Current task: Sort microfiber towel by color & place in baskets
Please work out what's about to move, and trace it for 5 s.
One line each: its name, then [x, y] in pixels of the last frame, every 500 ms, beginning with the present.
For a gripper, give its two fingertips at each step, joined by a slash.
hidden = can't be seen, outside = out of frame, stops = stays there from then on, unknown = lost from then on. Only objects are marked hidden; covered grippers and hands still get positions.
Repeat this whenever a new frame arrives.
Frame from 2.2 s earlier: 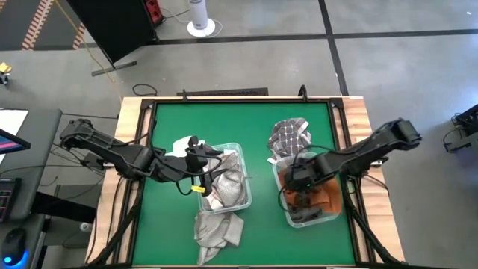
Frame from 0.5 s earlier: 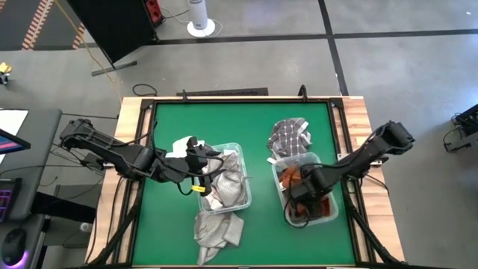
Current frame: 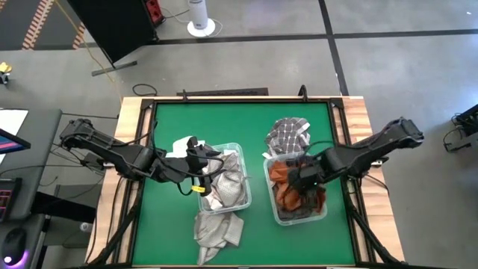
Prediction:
clear plastic basket: [295, 188] [295, 186] [294, 184] [292, 182] stops
dark gray towel: [295, 201] [294, 199] [293, 196] [291, 195] stops
robot's left gripper: [221, 154]/[226, 169] [221, 154]/[226, 169] [220, 157]/[224, 172] [220, 157]/[224, 172] [219, 157]/[223, 173] [219, 157]/[223, 173] [219, 159]/[223, 175] stops
robot's right gripper: [299, 192]/[299, 186] [305, 174]/[305, 167] [292, 185]/[292, 180] [295, 181]/[295, 176] [291, 178]/[291, 173] [289, 173]/[290, 160] [281, 178]/[281, 164] [280, 185]/[280, 174] [287, 173]/[287, 161] [296, 193]/[294, 185] [288, 191]/[286, 186]

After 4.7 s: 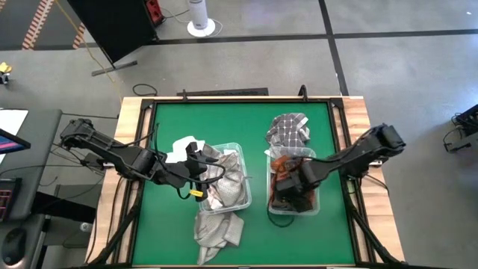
robot's left gripper: [219, 161]/[222, 177] [218, 162]/[221, 177] [218, 162]/[221, 177] [218, 162]/[222, 177] [218, 162]/[222, 177] [218, 161]/[222, 176] [211, 154]/[215, 169] [209, 140]/[213, 154] stops
robot's right gripper: [293, 192]/[291, 186] [290, 184]/[288, 179] [293, 182]/[291, 178] [290, 184]/[287, 180] [291, 178]/[288, 168] [291, 144]/[292, 131] [293, 116]/[296, 106] [291, 114]/[295, 107] [291, 136]/[296, 130] [295, 132]/[295, 132] [286, 116]/[287, 116]

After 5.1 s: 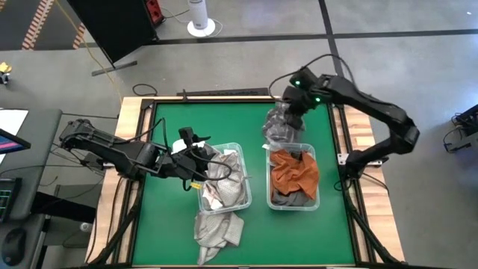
gray plaid towel: [283, 126] [261, 128] [277, 158] [286, 167] [282, 171] [282, 173] [279, 176] [280, 175] [281, 175] [283, 173] [286, 173]
robot's left gripper: [211, 138]/[215, 152] [211, 138]/[216, 152] [212, 142]/[218, 157] [215, 140]/[222, 154] [217, 136]/[224, 150] [217, 139]/[223, 153] [217, 139]/[223, 153] [222, 137]/[229, 152] stops
robot's right gripper: [285, 114]/[285, 114] [289, 124]/[289, 124] [307, 146]/[307, 145] [319, 152]/[319, 152] [298, 160]/[298, 160] [292, 168]/[292, 161] [284, 183]/[283, 173] [295, 158]/[296, 147] [272, 181]/[271, 168] [280, 183]/[281, 171] [292, 177]/[293, 167]

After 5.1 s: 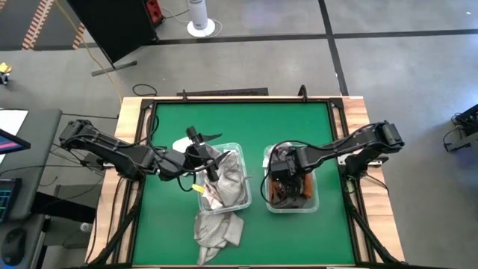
robot's left gripper: [223, 135]/[230, 150] [222, 135]/[230, 150] [222, 136]/[229, 150] [222, 138]/[229, 153] [222, 139]/[229, 154] [223, 189]/[219, 206] [213, 219]/[207, 236] [185, 222]/[185, 238] [191, 229]/[187, 243] [199, 228]/[193, 238] [193, 230]/[193, 231]
robot's right gripper: [290, 178]/[291, 167] [294, 171]/[296, 160] [278, 156]/[280, 145] [275, 172]/[276, 163] [278, 168]/[280, 159] [282, 160]/[284, 151] [285, 148]/[290, 141] [282, 149]/[287, 141] [278, 149]/[284, 141] [275, 159]/[279, 151] [274, 166]/[279, 157]

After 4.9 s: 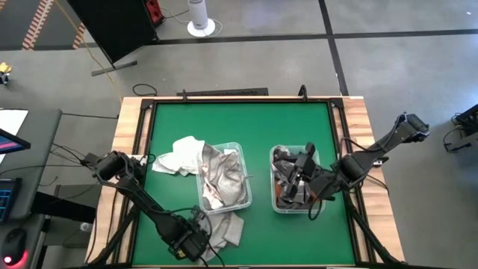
light gray towel: [218, 234] [219, 233] [210, 211] [210, 175] [215, 155] [213, 155] [220, 164] [238, 160] [238, 167] [229, 168] [227, 172]
robot's left gripper: [195, 230]/[193, 232] [201, 232]/[201, 232] [204, 177]/[204, 177] [205, 138]/[205, 138] [194, 116]/[194, 116] [192, 110]/[192, 110] [220, 129]/[220, 129] [228, 123]/[228, 123] [229, 132]/[229, 132] [208, 137]/[208, 137] [205, 152]/[205, 152]

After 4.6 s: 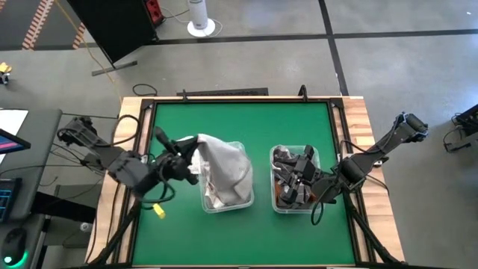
light gray towel: [227, 168] [228, 173] [228, 177] stops
robot's left gripper: [203, 137]/[203, 137] [211, 161]/[211, 161] [222, 161]/[222, 161] [227, 165]/[227, 165] [221, 170]/[221, 170] [218, 170]/[219, 174] [219, 160]/[220, 173] [226, 160]/[228, 173] [224, 174]/[226, 185] [227, 170]/[229, 182] [225, 162]/[228, 174]

